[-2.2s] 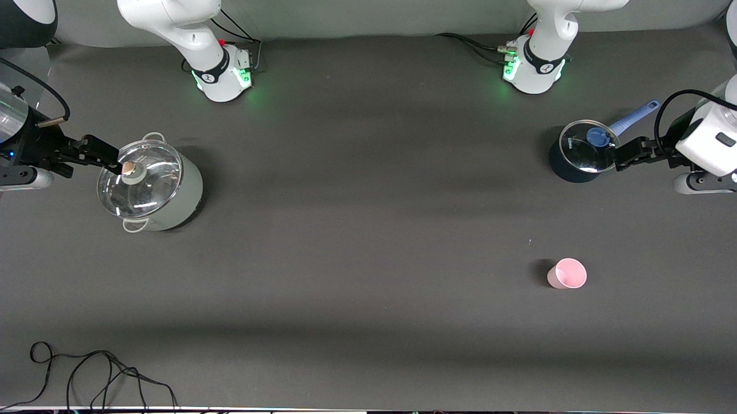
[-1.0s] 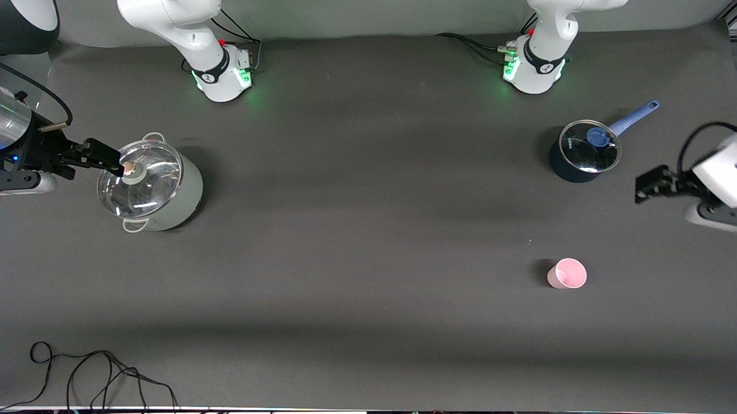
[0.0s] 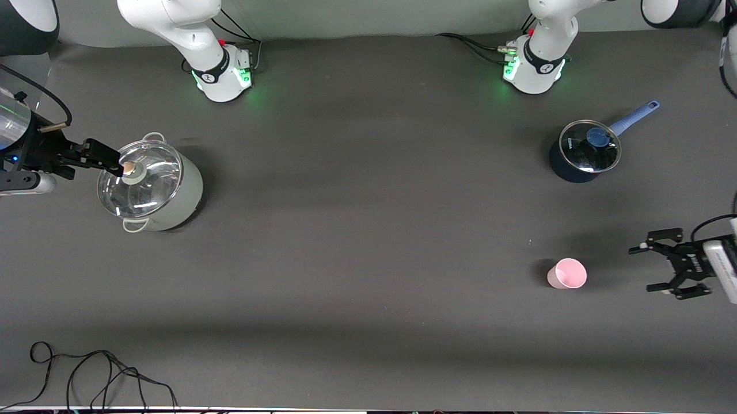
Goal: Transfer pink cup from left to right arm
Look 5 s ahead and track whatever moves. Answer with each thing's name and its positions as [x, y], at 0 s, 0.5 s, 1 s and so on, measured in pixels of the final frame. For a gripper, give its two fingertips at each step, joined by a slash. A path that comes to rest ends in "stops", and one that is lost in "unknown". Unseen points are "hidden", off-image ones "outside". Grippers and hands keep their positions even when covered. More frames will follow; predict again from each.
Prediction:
pink cup: [567, 274] [567, 274] [567, 274] [567, 274] [567, 274] [567, 274] [562, 279] [507, 266] [427, 225] [365, 183] [346, 168]
robot's left gripper: [630, 254]/[647, 288] [601, 252]/[615, 284] [580, 248]/[593, 279] [563, 255]/[578, 285] [549, 265]/[566, 294] [544, 269]/[558, 295] [545, 277]/[555, 296] [489, 270]/[500, 292] [386, 214]/[397, 237] [346, 179]/[357, 202] [329, 169]/[340, 193]
robot's right gripper: [75, 175]/[120, 173] [76, 175]/[120, 173] [76, 175]/[120, 173] [76, 175]/[120, 173] [76, 175]/[120, 173] [76, 175]/[120, 173] [76, 175]/[120, 173] [75, 176]/[119, 174] [93, 172]/[133, 174] [172, 143]/[200, 164] [244, 133]/[259, 170]

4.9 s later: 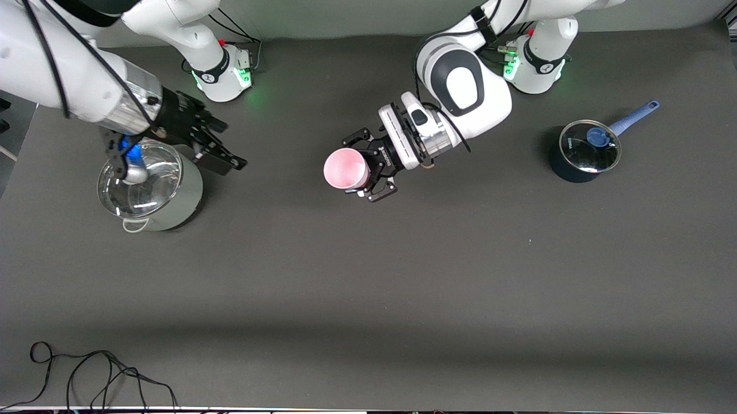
pink cup: [347, 169] [343, 166] [344, 166] [346, 167] [347, 168] [345, 172] [323, 179] [256, 190] [175, 207] [177, 242] [196, 251]
robot's left gripper: [331, 170]/[342, 194] [328, 168]/[339, 192] [329, 169]/[340, 192] [329, 169]/[340, 193] [332, 173]/[343, 196] [332, 173]/[345, 198] [334, 167]/[353, 204] [365, 202]/[390, 234] [385, 217]/[411, 247] [397, 220]/[426, 247] [401, 223]/[430, 249]
robot's right gripper: [227, 130]/[244, 165] [293, 145]/[303, 186] [324, 135]/[338, 174] [340, 142]/[353, 174] [347, 156]/[349, 159] [346, 159]/[347, 160] [322, 166]/[323, 168] [246, 180]/[248, 182] [160, 208]/[162, 208] [167, 249]/[169, 249] [188, 255]/[190, 255]

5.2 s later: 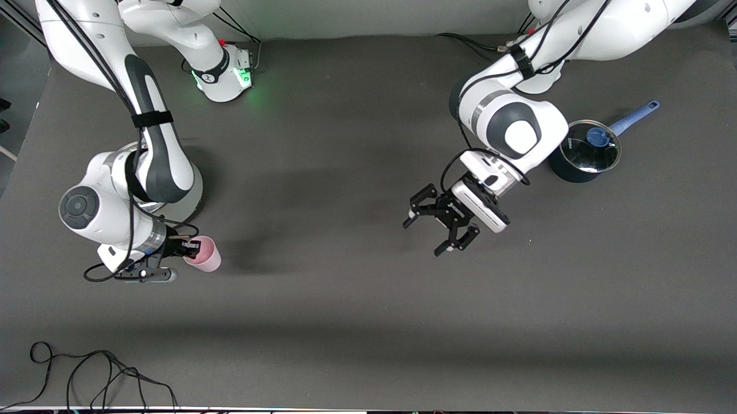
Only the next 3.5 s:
pink cup: [203, 254] [213, 256] [219, 258] stops
robot's left gripper: [405, 229]/[434, 254] [421, 259]/[452, 280] [449, 258]/[477, 273] [546, 229]/[579, 238] [613, 198]/[653, 204] [628, 180]/[673, 184] [607, 181]/[652, 184] [613, 184]/[659, 187]
robot's right gripper: [191, 255]/[193, 255] [202, 258]/[203, 258] [202, 258]/[213, 258] [133, 229]/[168, 227] [53, 160]/[97, 155] [60, 164]/[103, 164] [71, 168]/[115, 168] [76, 169]/[119, 167]

